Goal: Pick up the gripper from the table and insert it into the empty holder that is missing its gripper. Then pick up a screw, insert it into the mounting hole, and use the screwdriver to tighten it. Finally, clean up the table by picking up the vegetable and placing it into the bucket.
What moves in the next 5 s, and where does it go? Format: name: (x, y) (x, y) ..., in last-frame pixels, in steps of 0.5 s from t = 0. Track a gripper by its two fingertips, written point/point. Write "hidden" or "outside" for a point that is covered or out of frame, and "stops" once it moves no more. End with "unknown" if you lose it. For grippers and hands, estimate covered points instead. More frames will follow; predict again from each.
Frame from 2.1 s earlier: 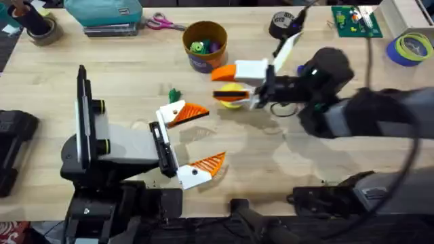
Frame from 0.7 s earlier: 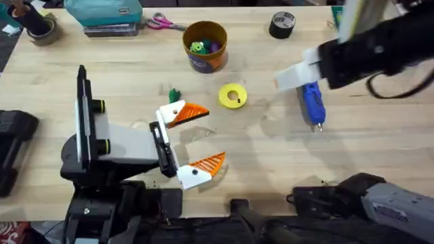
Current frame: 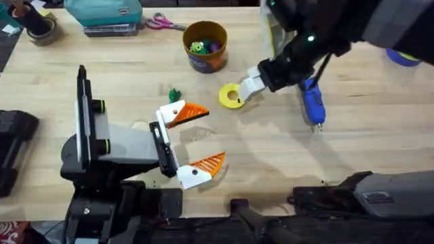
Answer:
robot's right gripper: (247, 98)/(277, 87) (238, 103)/(265, 90) (236, 100)/(263, 87) (235, 103)/(261, 90) (227, 107)/(251, 92) (231, 105)/(247, 95) (231, 104)/(244, 96) (231, 105)/(243, 97) (233, 103)/(241, 98) (237, 100)/(237, 100) (236, 96)/(236, 96)

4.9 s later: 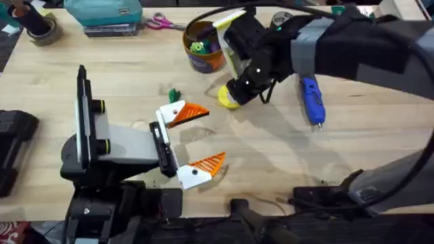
robot's right gripper: (236, 99)/(236, 99) (240, 60)/(240, 60) (253, 37)/(253, 37) (224, 58)/(224, 58) (193, 74)/(193, 74) (170, 83)/(170, 83) (165, 92)/(165, 92) (166, 96)/(166, 96) (169, 102)/(169, 102) (167, 106)/(167, 106) (168, 111)/(168, 111)

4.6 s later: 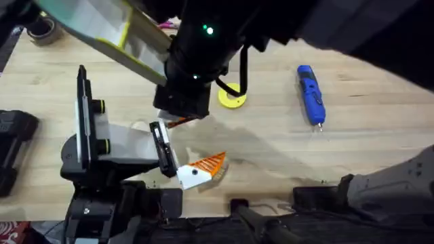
robot's right gripper: (167, 107)/(167, 107) (169, 111)/(169, 111) (170, 109)/(170, 109) (169, 108)/(169, 108) (171, 110)/(171, 110) (172, 111)/(172, 111) (172, 112)/(172, 112) (173, 113)/(173, 113) (170, 129)/(177, 97) (171, 130)/(180, 90) (190, 106)/(204, 61)

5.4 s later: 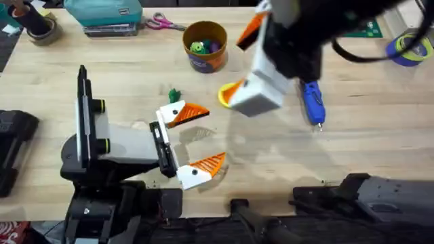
small black screw: (175, 112) (175, 112) (175, 112) (175, 112) (177, 117) (179, 124) (181, 131) stops
robot's left gripper: (210, 115)/(225, 152) (210, 115)/(225, 152) (210, 115)/(225, 152) (210, 115)/(225, 152) (217, 132)/(217, 132) stops
robot's right gripper: (227, 97)/(241, 50) (262, 120)/(269, 75) (262, 123)/(258, 76) (261, 122)/(256, 75) (261, 122)/(256, 75) (259, 82)/(275, 47) (318, 56)/(361, 43) (320, 63)/(360, 55) (298, 83)/(328, 76) (295, 90)/(323, 86) (290, 91)/(317, 88)

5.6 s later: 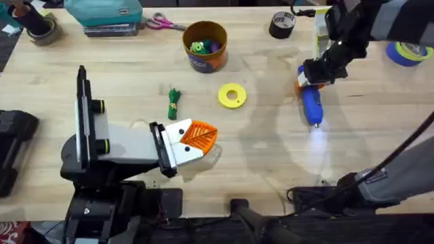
blue electric screwdriver: (310, 96) hidden hidden hidden hidden hidden (189, 10) (177, 25) (168, 35) (159, 44) (151, 53)
robot's right gripper: (305, 88)/(305, 88) (316, 53)/(316, 53) outside outside outside outside outside outside outside (114, 22)/(114, 22) (113, 31)/(113, 31)

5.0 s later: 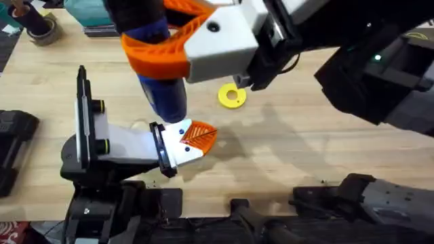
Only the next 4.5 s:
blue electric screwdriver: (151, 53) (155, 59) (155, 60) (149, 62) (152, 66) (153, 68) (153, 69) stops
robot's right gripper: (113, 31)/(113, 31) (129, 56)/(129, 56) (133, 64)/(133, 64) (129, 70)/(129, 70) (133, 75)/(133, 75) (133, 76)/(133, 76) stops

